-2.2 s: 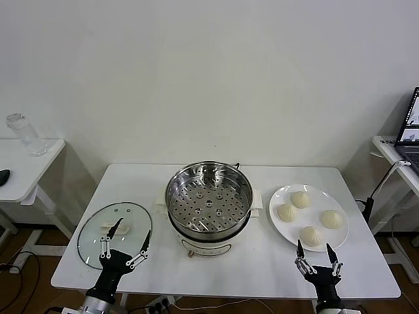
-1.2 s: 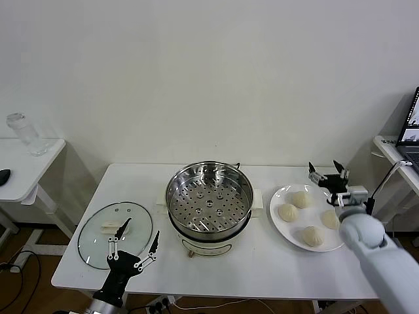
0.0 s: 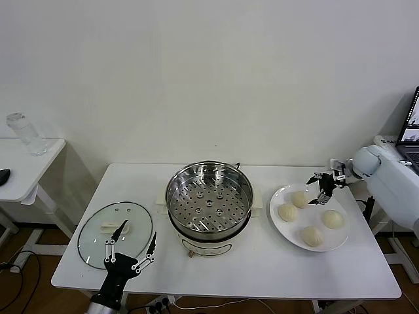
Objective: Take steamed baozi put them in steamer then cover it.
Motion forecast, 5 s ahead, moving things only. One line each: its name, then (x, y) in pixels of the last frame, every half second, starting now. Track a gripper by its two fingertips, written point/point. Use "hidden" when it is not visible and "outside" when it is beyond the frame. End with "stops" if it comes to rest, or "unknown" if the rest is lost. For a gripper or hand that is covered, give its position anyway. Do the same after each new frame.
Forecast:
white steamed baozi: (301, 200) (300, 199) (300, 199) (293, 185) (281, 161) (255, 169) (230, 178) (204, 186) stops
robot's right gripper: (311, 187)/(313, 206) (306, 190)/(309, 210) (303, 192)/(306, 208) (301, 183)/(305, 198) (266, 151)/(279, 165) (224, 160)/(243, 167) (204, 179)/(223, 182) (199, 185)/(219, 188) (207, 174)/(230, 182) (269, 156)/(283, 176) (297, 187)/(305, 208)

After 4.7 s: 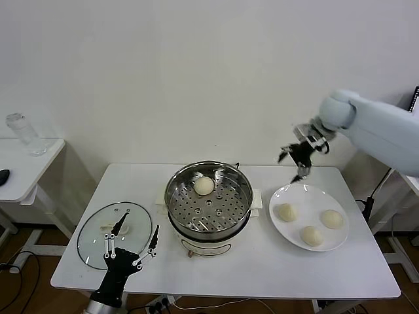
white steamed baozi: (287, 213) (287, 213) (287, 213) (286, 212) (285, 198) (256, 172) (212, 183) (191, 198) (189, 203) (188, 207) (188, 207)
robot's left gripper: (125, 215)/(158, 228) (119, 216)/(152, 228) (115, 216)/(148, 228) (113, 216)/(146, 228) (114, 214)/(148, 226) (118, 211)/(151, 223) (119, 209)/(153, 221) (115, 207)/(149, 218) (111, 207)/(146, 217) (112, 207)/(147, 217) (116, 207)/(150, 218)
robot's right gripper: (289, 170)/(299, 191) (296, 194)/(302, 214) (290, 201)/(296, 221) (289, 205)/(293, 220) (285, 186)/(291, 200) (250, 163)/(258, 179) (206, 177)/(214, 192) (189, 192)/(197, 207) (187, 194)/(198, 214) (204, 180)/(216, 201) (280, 167)/(292, 189)

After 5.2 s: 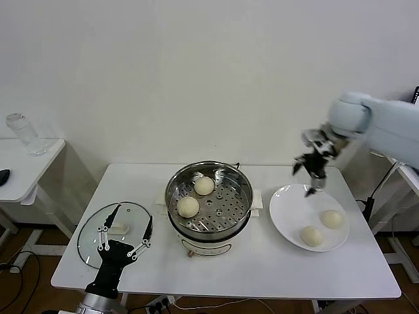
white steamed baozi: (312, 236) (312, 236) (312, 236) (311, 235) (305, 222) (274, 201) (232, 188) (218, 209) (218, 218) stops
robot's left gripper: (118, 207)/(151, 219) (115, 209)/(149, 220) (112, 211)/(146, 221) (110, 211)/(144, 222) (108, 211)/(142, 221) (110, 210)/(144, 220) (109, 209)/(144, 219) (107, 209)/(142, 219) stops
robot's right gripper: (304, 181)/(316, 203) (319, 216)/(330, 239) (314, 223)/(324, 245) (309, 226)/(318, 245) (307, 221)/(316, 238) (269, 173)/(283, 188) (222, 189)/(243, 196) (211, 210)/(233, 210) (211, 219)/(233, 217) (208, 219)/(235, 215) (226, 179)/(251, 191)

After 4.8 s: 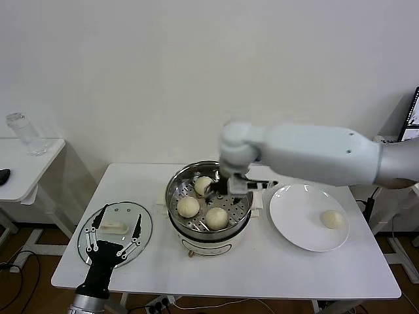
white steamed baozi: (332, 219) (332, 219) (332, 219) (332, 219) (332, 219) (331, 217) (316, 197) (271, 172) (243, 179) (232, 189) (232, 194)
robot's right gripper: (213, 200)/(240, 202) (272, 159)/(287, 180) (330, 187)/(337, 209) (337, 207)/(343, 228) (336, 209)/(340, 230) (334, 210)/(337, 227) (324, 193)/(328, 209) (271, 160)/(277, 176) (238, 172)/(246, 188) (233, 182)/(241, 198) (233, 185)/(242, 202)

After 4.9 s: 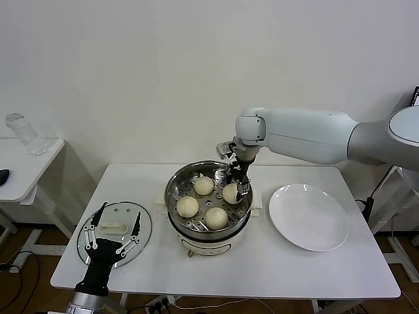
robot's left gripper: (104, 205)/(139, 215) (103, 204)/(138, 214) (103, 202)/(138, 212) (97, 195)/(132, 205) (101, 195)/(129, 208) (105, 220)/(118, 235) (101, 227)/(111, 241) (101, 221)/(110, 236) (106, 212)/(115, 226) (110, 208)/(118, 222) (113, 214)/(116, 220)
robot's right gripper: (233, 184)/(242, 201) (230, 181)/(241, 201) (206, 152)/(211, 177) (241, 88)/(220, 110) (321, 123)/(292, 127) (344, 177)/(316, 175) (345, 193)/(316, 191) (343, 200)/(315, 197) (342, 202)/(314, 199) (342, 201)/(314, 199) (344, 198)/(316, 195)

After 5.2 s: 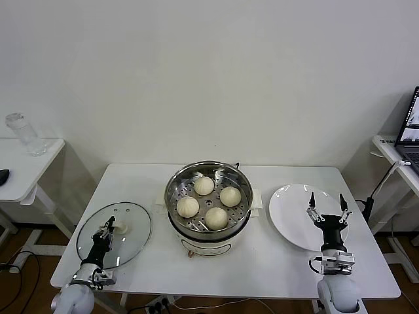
glass lid with white handle: (114, 235) (108, 224) (114, 193) (168, 180) (204, 191) (209, 191) (211, 192) (210, 194) stops
robot's left gripper: (113, 216)/(115, 220) (104, 208)/(106, 210) (100, 169)/(102, 172) (156, 154)/(158, 157) (197, 164)/(199, 167) (206, 164)/(207, 167) (209, 166)/(209, 169) (211, 169)/(212, 172) (211, 170)/(211, 172) (210, 171)/(210, 174) (209, 172)/(209, 175)
robot's right gripper: (344, 197)/(316, 194) (339, 196)/(311, 193) (337, 195)/(309, 193) (334, 195)/(306, 193) (334, 196)/(307, 194) stops

